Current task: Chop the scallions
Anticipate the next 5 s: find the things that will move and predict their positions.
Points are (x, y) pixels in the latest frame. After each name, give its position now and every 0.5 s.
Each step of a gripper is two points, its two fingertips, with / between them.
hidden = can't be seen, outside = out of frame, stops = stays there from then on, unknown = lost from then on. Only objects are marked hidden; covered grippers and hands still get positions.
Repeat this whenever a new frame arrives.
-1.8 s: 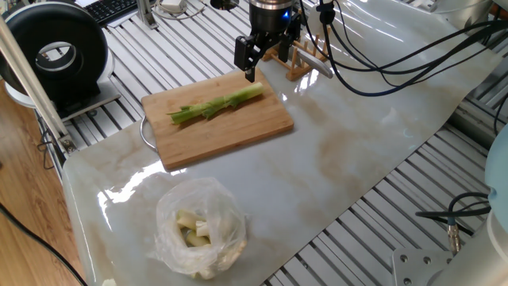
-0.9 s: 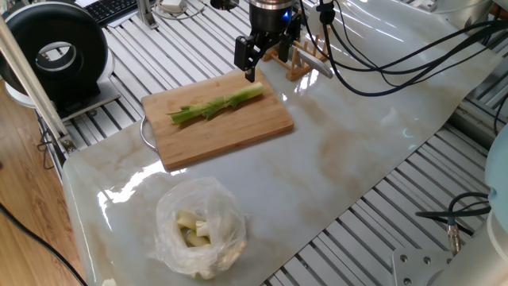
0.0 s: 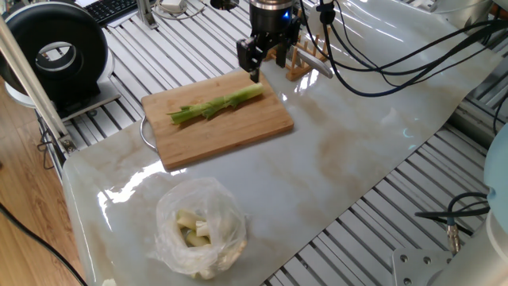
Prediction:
gripper: (268, 76)/(268, 76) (274, 80)/(275, 80) (283, 78)/(284, 78) (281, 80)/(282, 79) (277, 80)/(277, 80) (278, 77)/(278, 77) (274, 65)/(275, 64) (268, 53)/(269, 53) (267, 50)/(267, 50) (257, 42)/(257, 41) (263, 24)/(263, 24)

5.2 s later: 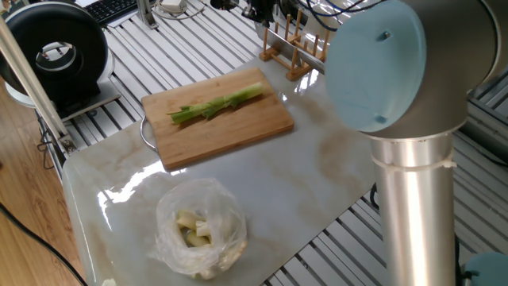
gripper: (263, 29)/(272, 19) (274, 35)/(284, 23) (280, 43)/(289, 32) (278, 47)/(286, 39) (280, 50)/(288, 42) stops

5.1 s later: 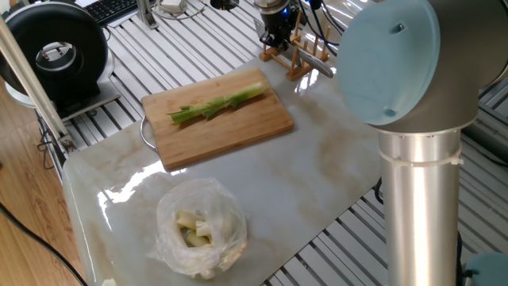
steel cleaver knife: (291, 50) (292, 49) (290, 47) (289, 42) (291, 33) (287, 24) (270, 35) (252, 47) (235, 58) (236, 63) (237, 67)
gripper: (283, 50)/(288, 45) (285, 48)/(286, 46) (281, 46)/(281, 45) (282, 38)/(283, 38) (284, 29)/(285, 28) (278, 16)/(278, 16) (253, 17)/(254, 16) (231, 33)/(231, 33) (227, 47)/(227, 47) (222, 55)/(222, 55) (227, 59)/(227, 59)

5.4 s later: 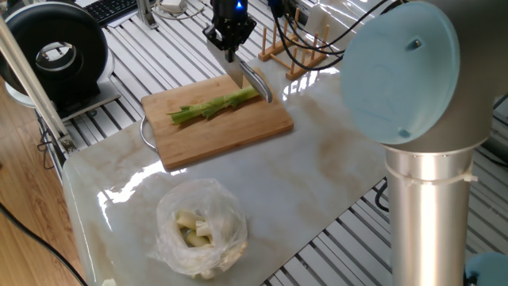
steel cleaver knife: (237, 71) (240, 73) (244, 76) (248, 79) (243, 81) (243, 83) (245, 85) stops
gripper: (230, 60)/(230, 60) (238, 63)/(238, 63) (240, 65)/(240, 65) (238, 66)/(238, 66) (234, 67)/(234, 67) (234, 70)/(234, 70) stops

